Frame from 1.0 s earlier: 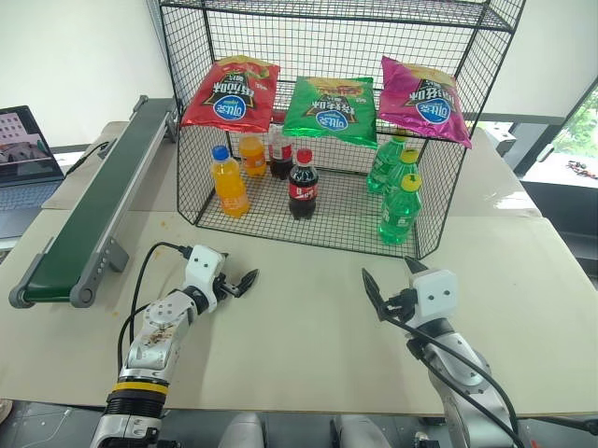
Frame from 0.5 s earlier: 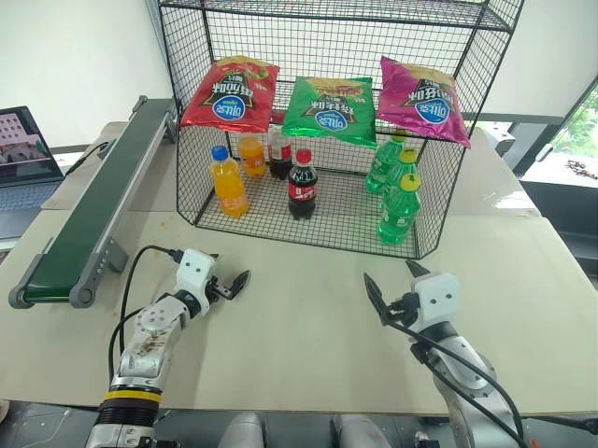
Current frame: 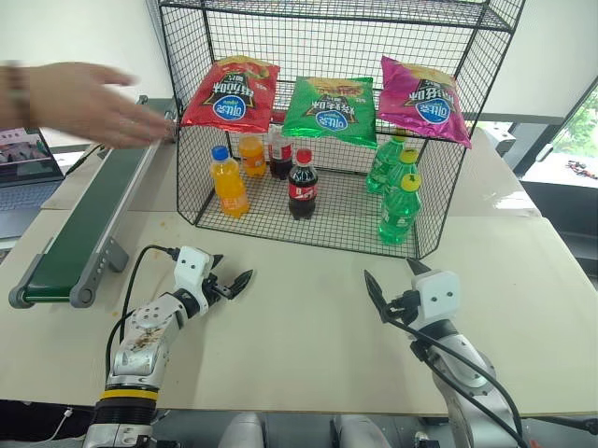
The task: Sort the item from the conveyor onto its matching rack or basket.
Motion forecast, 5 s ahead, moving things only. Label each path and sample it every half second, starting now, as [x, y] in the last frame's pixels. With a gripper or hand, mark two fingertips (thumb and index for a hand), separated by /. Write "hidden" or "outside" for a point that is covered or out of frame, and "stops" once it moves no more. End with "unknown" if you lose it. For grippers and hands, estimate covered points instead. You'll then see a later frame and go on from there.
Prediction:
red chip bag: [232, 94] [169, 95] [111, 106] [133, 123] [111, 148] [95, 175] [78, 206] [55, 244] [57, 279] [110, 202] [163, 125]
left gripper: [223, 255]/[252, 270] [224, 252]/[253, 267] [224, 252]/[253, 268] [207, 261]/[236, 273] [158, 282]/[182, 283] [85, 303]/[95, 298] [1, 329]/[8, 326] [1, 291]/[22, 318] [9, 287]/[21, 299] [68, 190]/[76, 200] [126, 94]/[132, 101]
right gripper: [364, 270]/[406, 259] [363, 269]/[405, 257] [362, 267]/[404, 254] [352, 264]/[392, 247] [329, 261]/[361, 231] [298, 271]/[312, 222] [264, 279]/[269, 220] [263, 282]/[265, 220] [266, 282]/[266, 219] [282, 254]/[294, 198] [297, 227]/[321, 177]
human hand: [136, 79]/[175, 124] [147, 94]/[145, 105] [91, 100]/[91, 111] [121, 119]/[127, 133] outside outside outside outside outside outside outside

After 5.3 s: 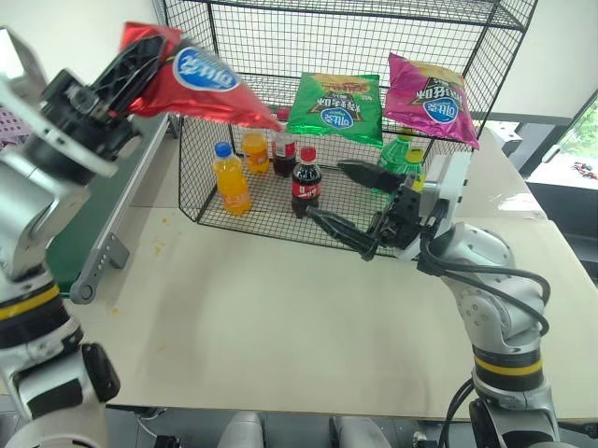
red chip bag: [194, 79] [255, 53] [261, 79] [251, 78] [246, 79] [242, 79] [241, 79] [241, 75] [231, 62] [222, 69] [215, 81]
left gripper: [162, 36]/[165, 42] [223, 15]/[226, 20] [231, 69]/[234, 74] [220, 72]/[225, 78] [214, 74]/[220, 80] [215, 73]/[222, 83] [214, 75]/[219, 88] [209, 85]/[214, 91] [192, 73]/[200, 80] [183, 89]/[191, 96] [176, 114]/[184, 119]
right gripper: [306, 210]/[337, 164] [320, 193]/[361, 150] [331, 124]/[390, 82] [323, 133]/[379, 91] [324, 142]/[377, 103] [323, 147]/[377, 110] [320, 153]/[371, 115] [319, 155]/[371, 118] [320, 156]/[372, 119] [318, 161]/[369, 126] [315, 168]/[366, 135]

